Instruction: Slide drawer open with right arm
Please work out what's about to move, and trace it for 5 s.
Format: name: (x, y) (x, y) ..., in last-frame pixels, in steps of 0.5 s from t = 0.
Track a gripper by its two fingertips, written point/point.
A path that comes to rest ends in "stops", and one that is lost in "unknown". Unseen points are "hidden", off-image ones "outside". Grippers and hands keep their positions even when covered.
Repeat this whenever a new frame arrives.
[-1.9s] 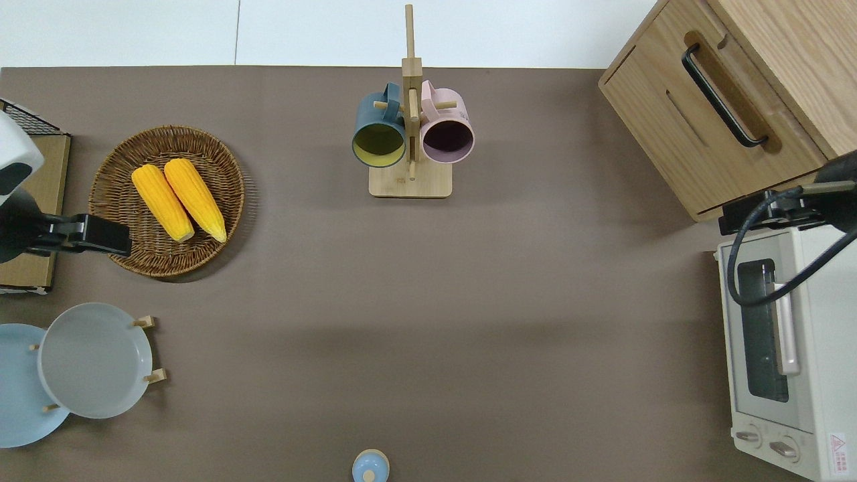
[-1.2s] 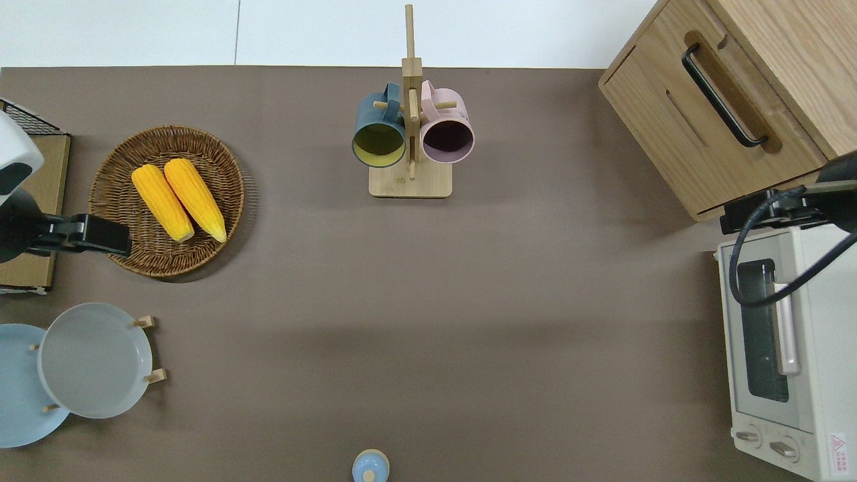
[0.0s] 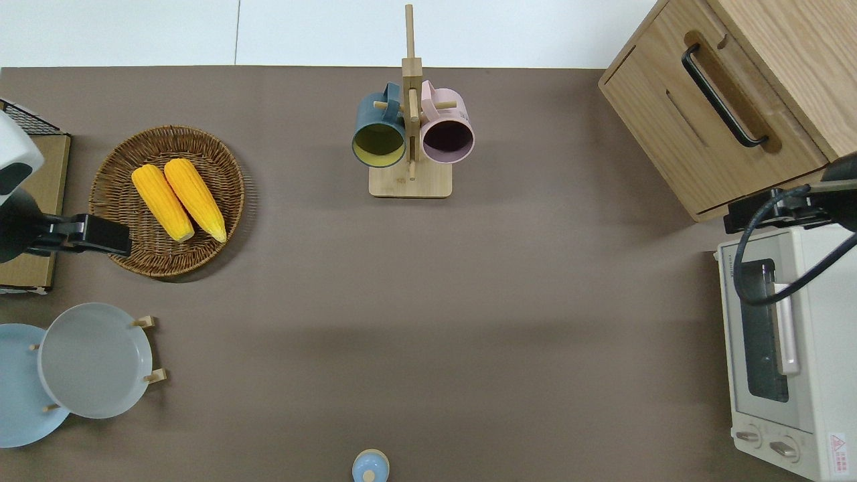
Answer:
right gripper: (730, 213)/(726, 226) (725, 207)/(725, 219) (691, 197)/(693, 211) (755, 167)/(750, 175) (772, 132)/(764, 140) (718, 117)/(710, 125) (712, 120)/(704, 126) (749, 104)/(739, 112) (747, 95)/(737, 105) (743, 96)/(735, 104) (739, 98)/(734, 104)

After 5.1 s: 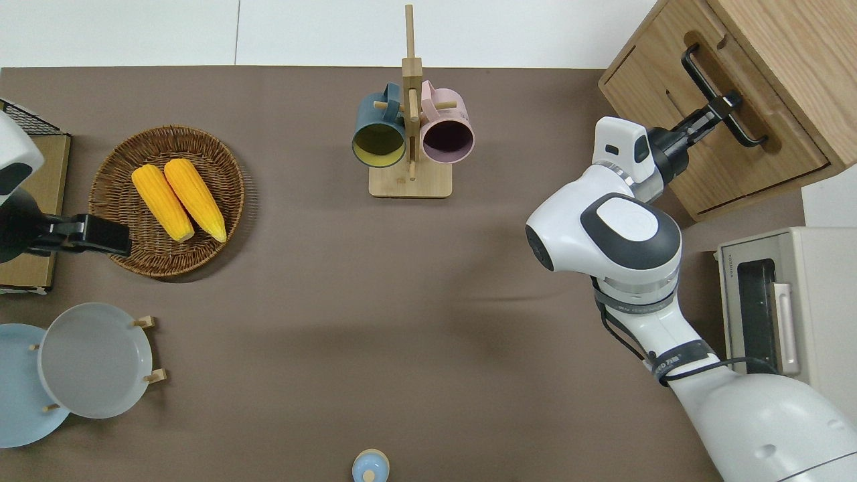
wooden drawer with black handle: (777, 64) (761, 74) (719, 99) (681, 122) (662, 133) stops
right gripper: (738, 99)/(734, 104) (717, 109)/(713, 114) (662, 138)/(659, 144) (610, 166)/(607, 172) (582, 181)/(579, 186) (579, 180)/(577, 186) (576, 179)/(573, 186) (572, 178)/(568, 185) (579, 189)/(573, 195) (620, 200)/(616, 209) (683, 195)/(680, 206)

